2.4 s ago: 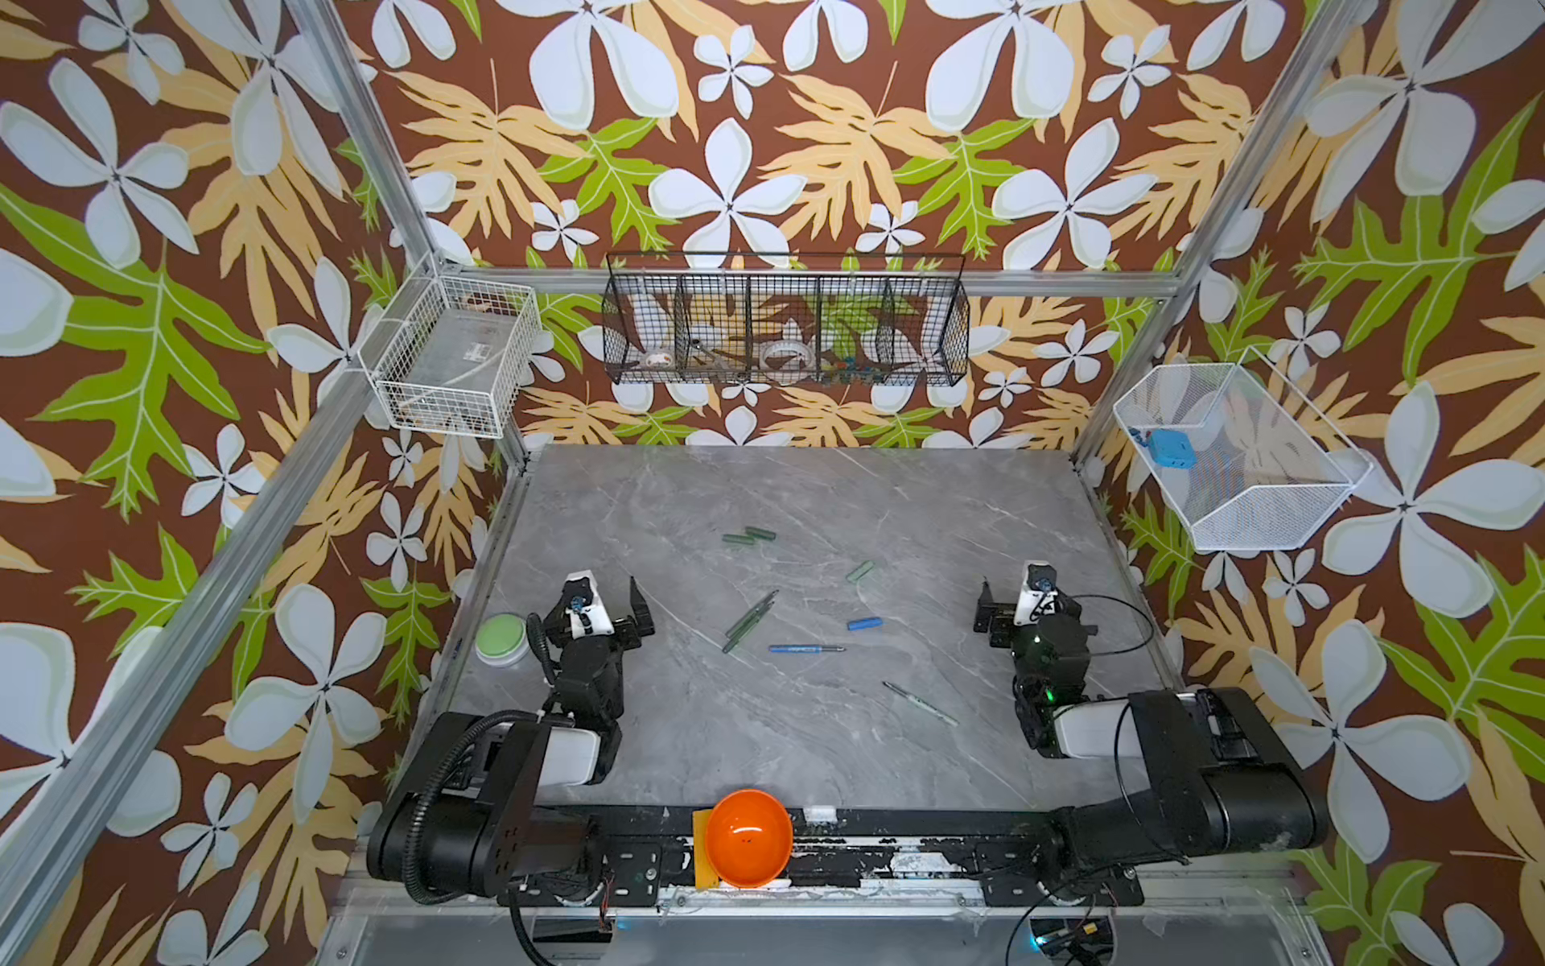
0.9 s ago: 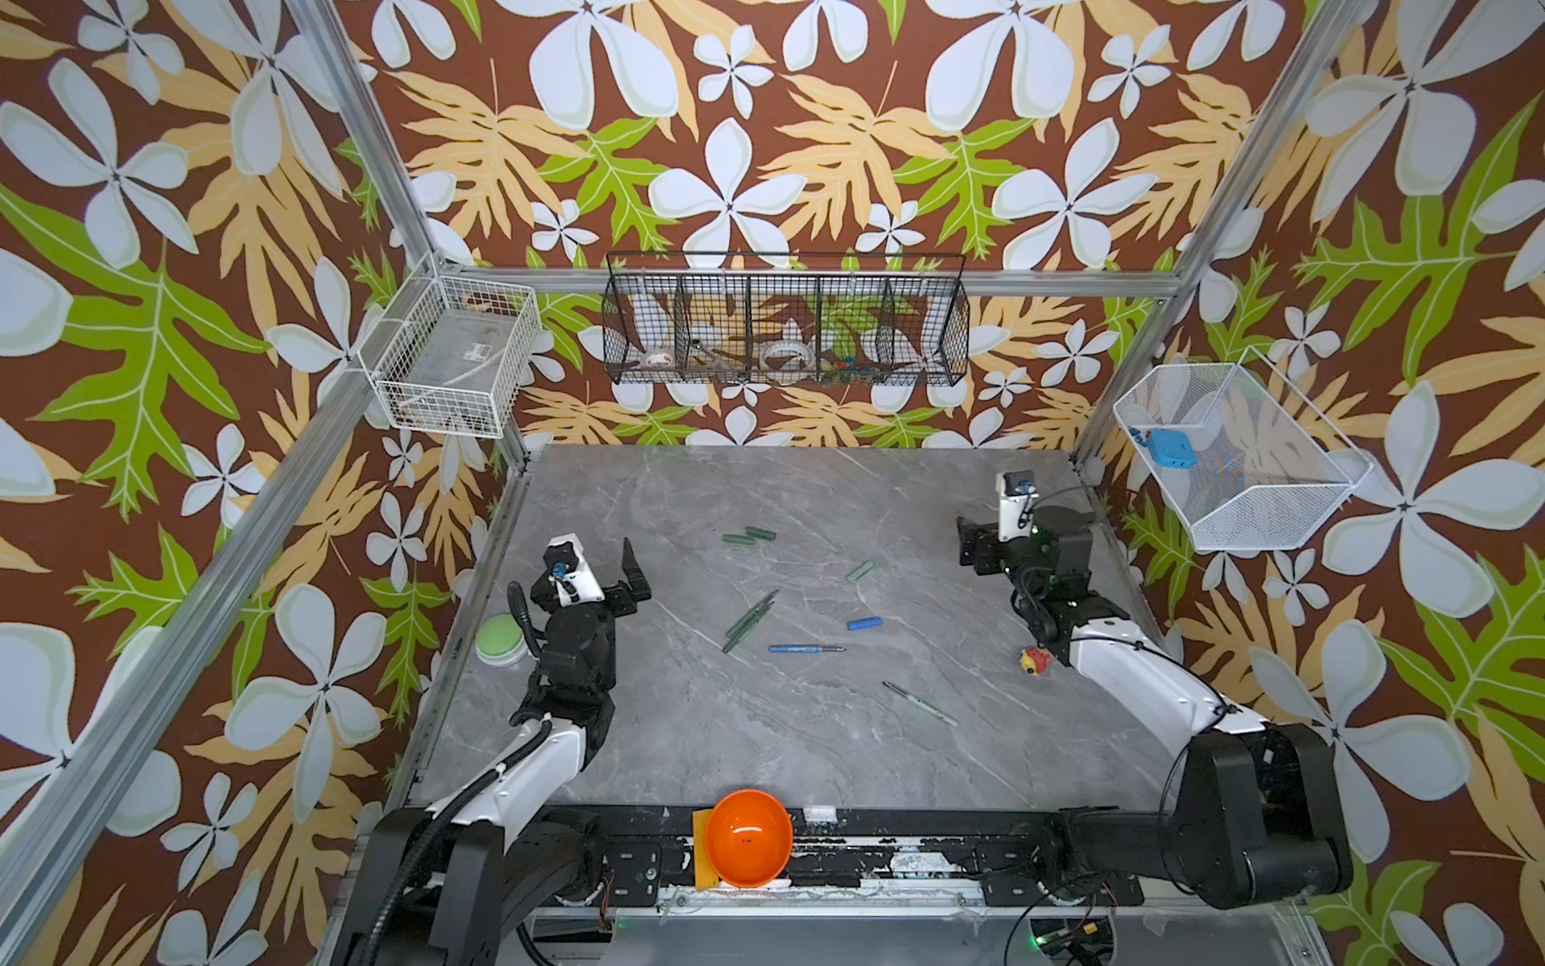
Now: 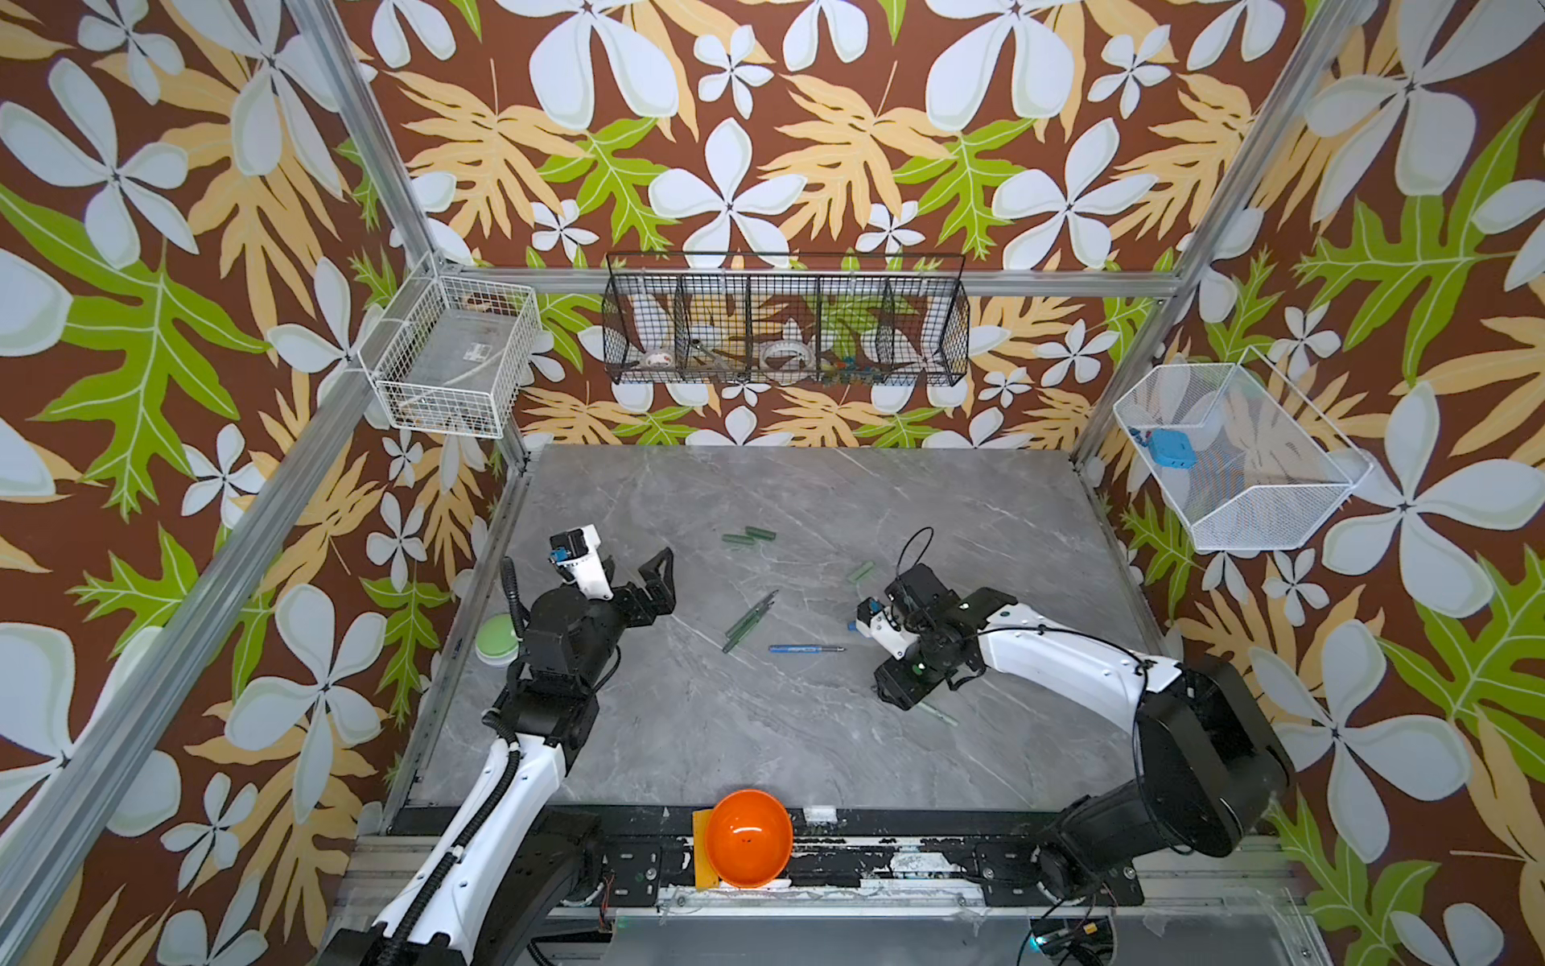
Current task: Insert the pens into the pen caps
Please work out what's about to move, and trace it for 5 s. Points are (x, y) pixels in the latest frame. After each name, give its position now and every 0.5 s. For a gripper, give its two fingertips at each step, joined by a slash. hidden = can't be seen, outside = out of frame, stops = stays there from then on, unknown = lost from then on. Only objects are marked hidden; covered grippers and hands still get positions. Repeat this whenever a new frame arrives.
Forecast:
light green pen: (920, 703) (920, 703) (918, 698) (907, 672) (861, 631) (840, 619) (829, 608) (826, 608) (781, 578) (728, 550) (735, 570)
robot's left gripper: (614, 562)/(668, 553) (616, 565)/(669, 557) (616, 570)/(670, 562) (646, 585)/(697, 580) (745, 623)/(783, 633) (803, 626)/(829, 636) (823, 627)/(840, 636) (831, 628)/(836, 630) (822, 613)/(825, 614) (727, 565)/(733, 566) (734, 592)/(739, 593)
robot's right gripper: (882, 697)/(905, 678) (895, 707)/(910, 695) (907, 696)/(910, 693) (891, 657)/(892, 657) (856, 612)/(857, 611) (836, 607)/(837, 607) (831, 591)/(832, 591) (826, 591)/(826, 591) (825, 578)/(830, 575) (802, 528)/(822, 520) (852, 574)/(877, 569)

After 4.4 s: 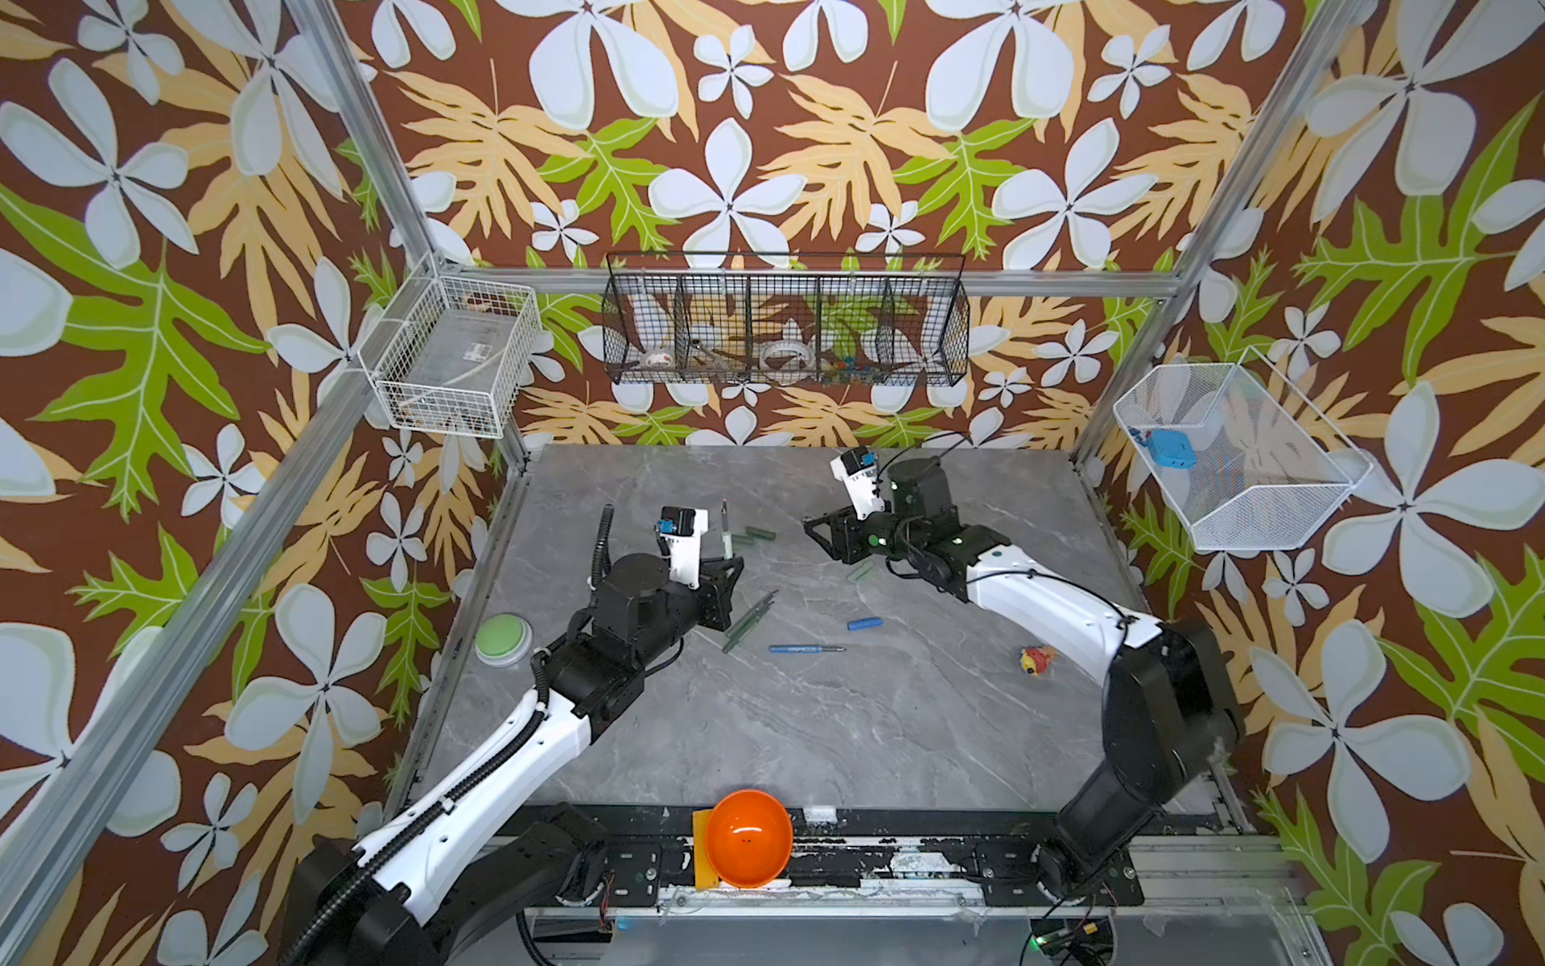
light green pen: (727, 546) (733, 566) (739, 580) (741, 577) (741, 580) (749, 587) (758, 592) (761, 592) (763, 591) (770, 588) (784, 589)
robot's left gripper: (735, 562)/(740, 563) (729, 590)/(734, 592) (746, 591)/(750, 592) (746, 586)/(751, 587) (746, 589)/(750, 590) (750, 596)/(755, 598) (762, 606)/(767, 609) (763, 604)/(768, 606) (767, 605)/(771, 607) (770, 603)/(775, 605) (789, 602)/(793, 605)
robot's right gripper: (805, 527)/(824, 520) (847, 562)/(872, 556) (853, 578)/(881, 575) (831, 565)/(857, 563) (814, 577)/(835, 573) (845, 587)/(866, 583) (846, 590)/(871, 588) (837, 584)/(861, 581) (845, 592)/(866, 584) (852, 590)/(860, 586) (857, 586)/(861, 585)

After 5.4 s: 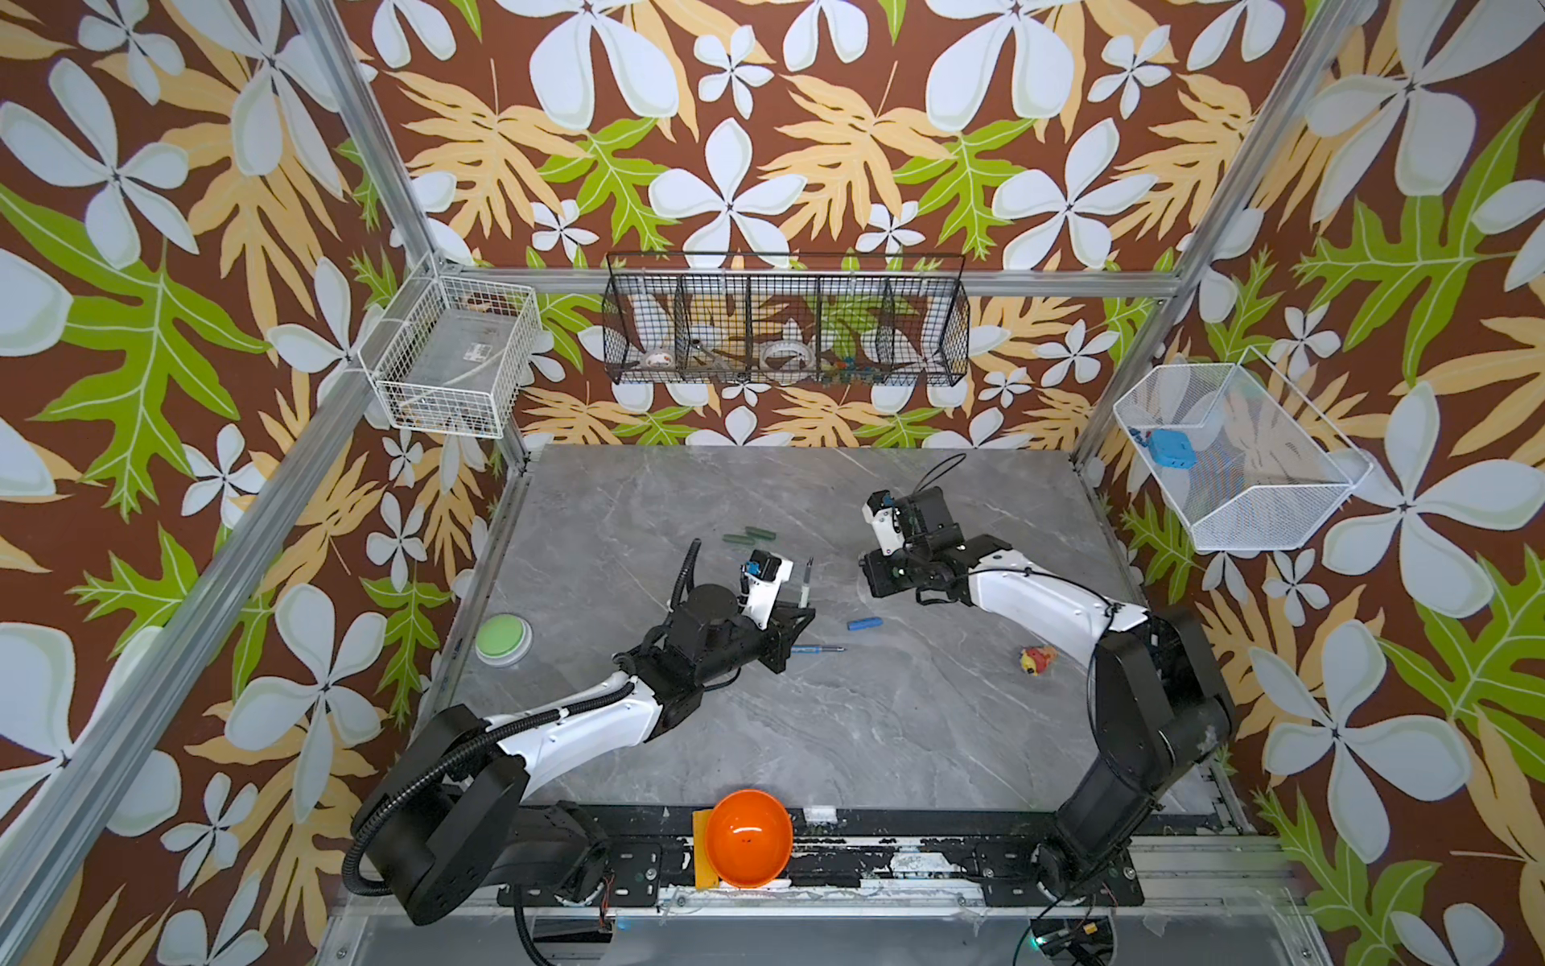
light green pen cap: (869, 563) (879, 555) (869, 560) (854, 543) (842, 534) stops
robot's right gripper: (866, 571)/(870, 570) (878, 565)/(881, 563) (869, 569)/(872, 567) (847, 544)/(850, 542) (840, 534)/(842, 532) (835, 533)/(837, 531) (834, 539)/(835, 537) stops

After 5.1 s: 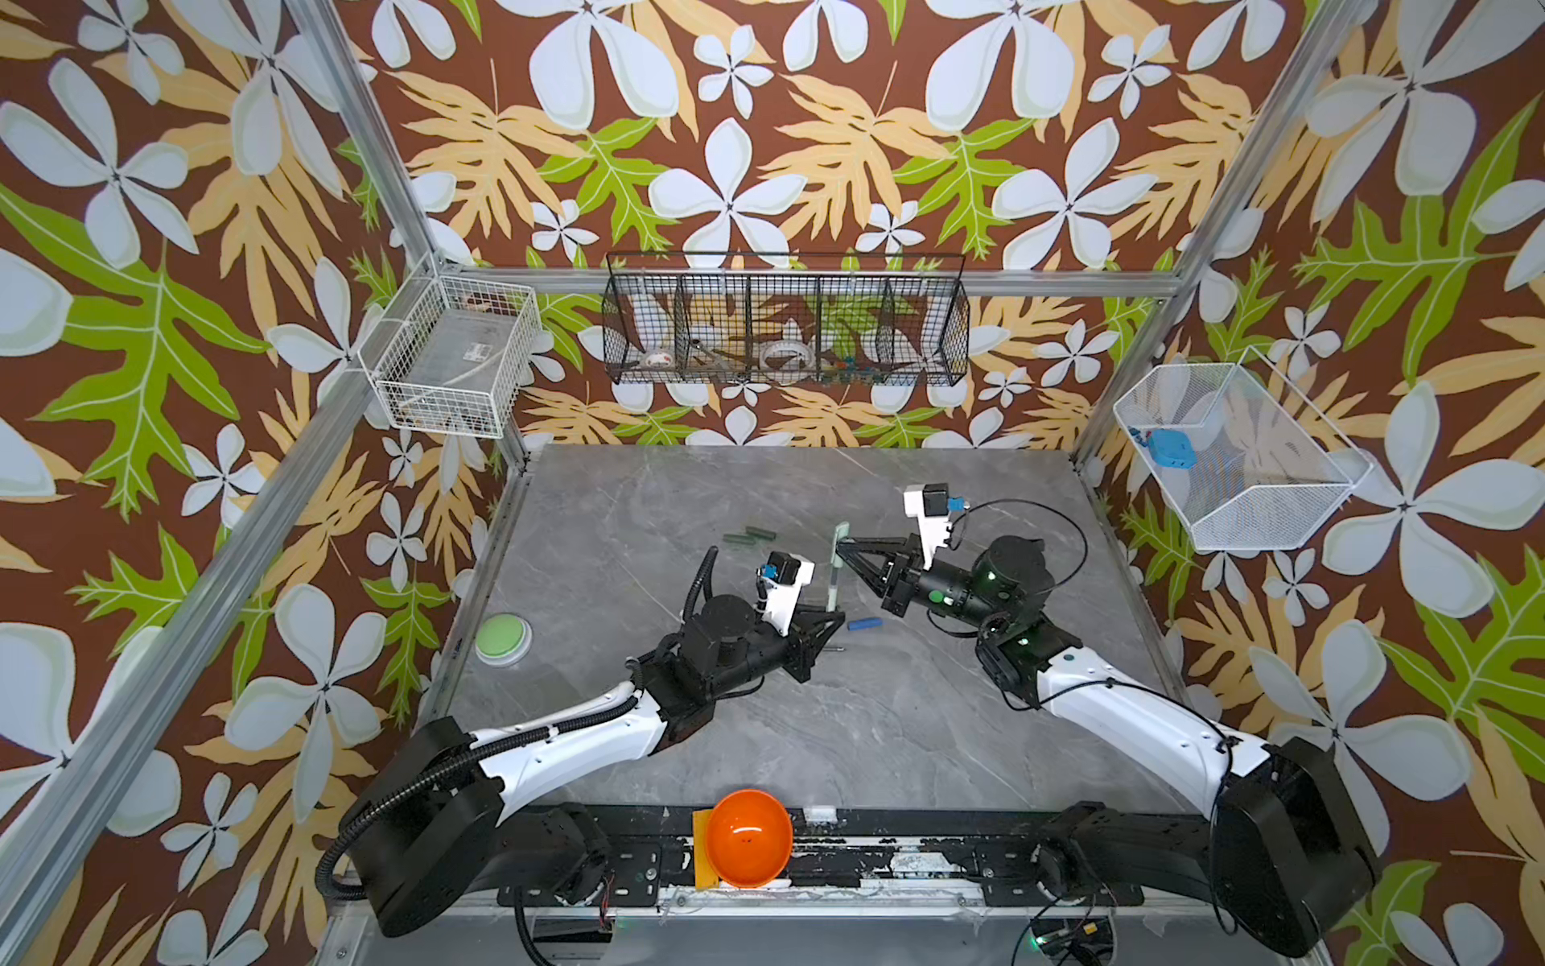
light green pen cap: (840, 546) (839, 540) (840, 539) (845, 537) (851, 537) (853, 544) (864, 543) (871, 542) (865, 546) (855, 531) (854, 531)
robot's right gripper: (839, 547)/(841, 545) (841, 540)/(842, 538) (841, 539)/(842, 538) (843, 540)/(844, 538) (850, 542)/(852, 539) (856, 541)/(858, 539) (865, 521)/(867, 519) (869, 554)/(872, 553) (866, 547)/(869, 545) (851, 535)/(853, 532) (853, 532)/(855, 530)

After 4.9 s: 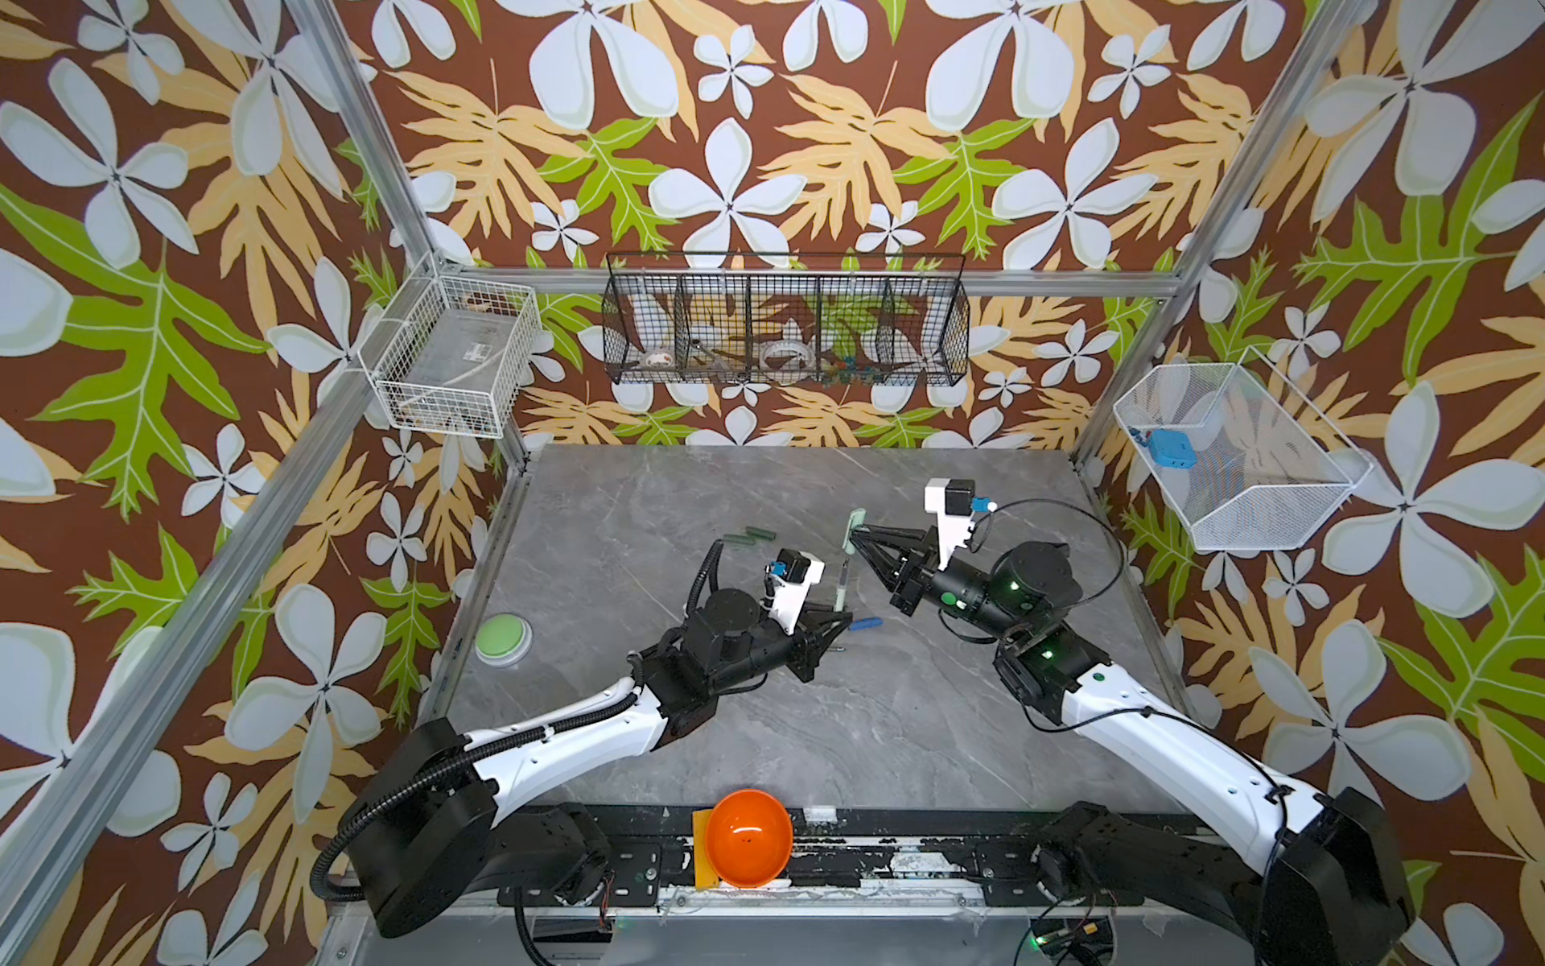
light green pen: (840, 597) (840, 597) (841, 596) (843, 593) (845, 589) (846, 582) (847, 576) (847, 569) (847, 562) stops
robot's left gripper: (846, 614)/(850, 618) (846, 613)/(849, 616) (846, 613)/(850, 617) (846, 613)/(851, 616) (850, 608)/(854, 612) (852, 599)/(856, 603) (854, 596)/(858, 599) (851, 602)/(855, 605) (850, 591)/(854, 594) (846, 562)/(851, 565) (857, 553)/(861, 556)

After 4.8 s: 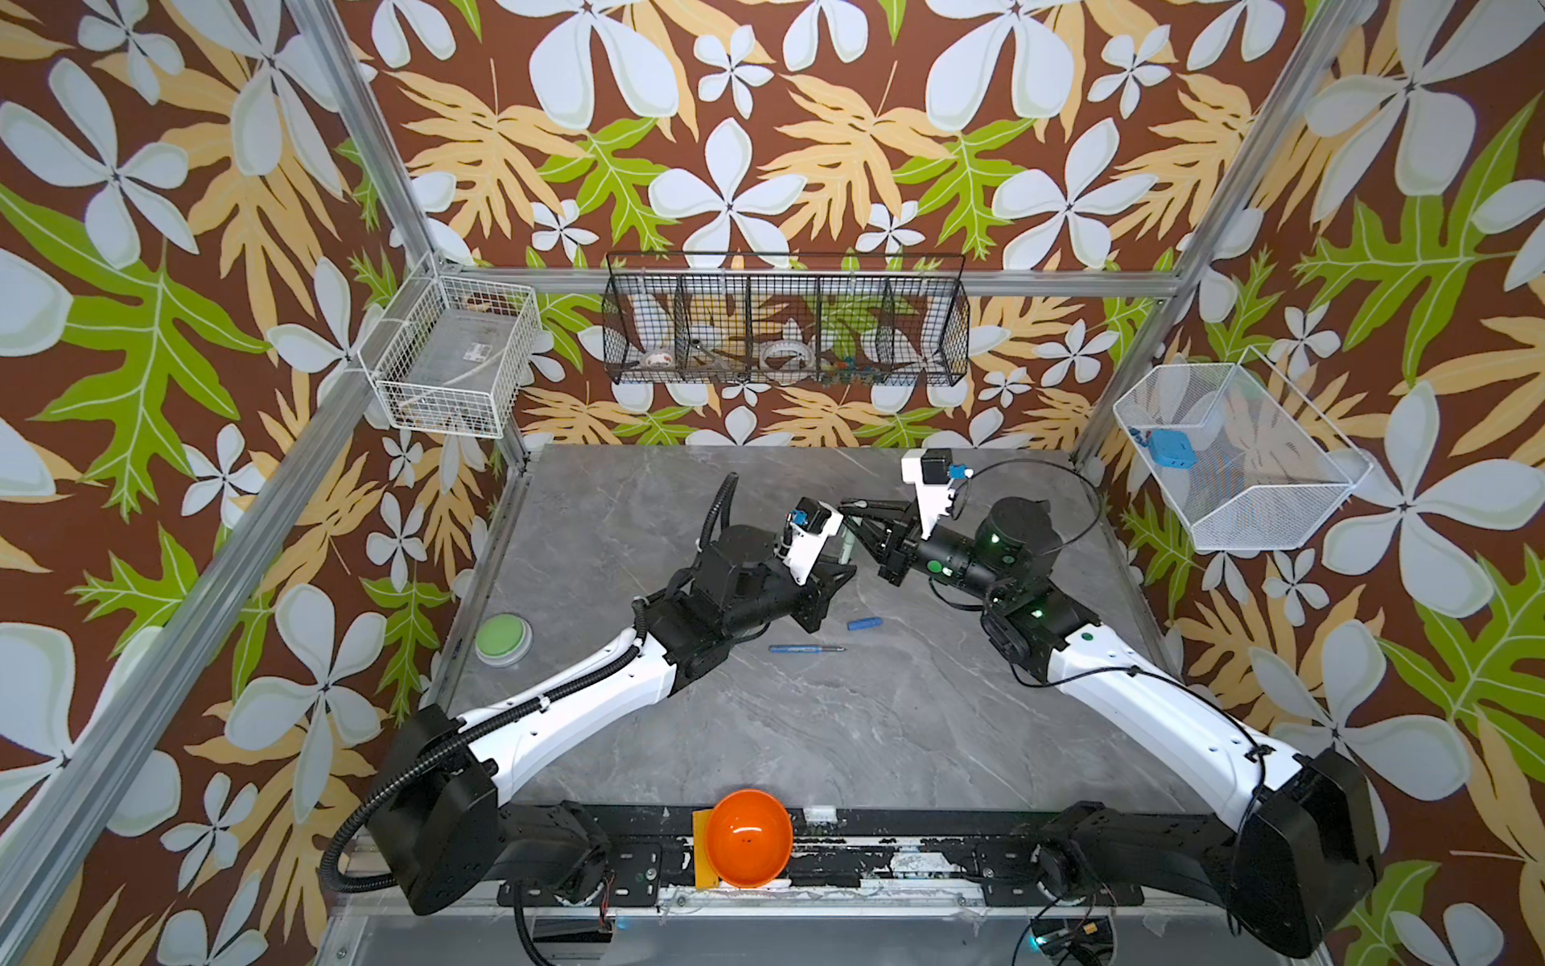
light green pen: (845, 553) (857, 558) (855, 562) (857, 565) (863, 563) (859, 558) (818, 555) (753, 553) (703, 613) stops
light green pen cap: (850, 526) (862, 529) (858, 533) (859, 536) (865, 534) (862, 530) (821, 526) (756, 522) hidden hidden hidden
robot's left gripper: (848, 562)/(853, 565) (865, 566)/(869, 570) (862, 576)/(867, 580) (865, 580)/(869, 584) (873, 576)/(877, 580) (867, 558)/(871, 562) (861, 552)/(865, 557) (756, 570)/(761, 572) (698, 617)/(703, 617) (685, 628)/(706, 628) (666, 600)/(711, 600)
robot's right gripper: (838, 515)/(839, 513) (841, 508)/(849, 498) (865, 514)/(884, 496) (849, 519)/(862, 504) (849, 518)/(850, 516) (849, 511)/(851, 508) (866, 497)/(870, 493) (898, 495)/(920, 486) (863, 535)/(883, 528) stops

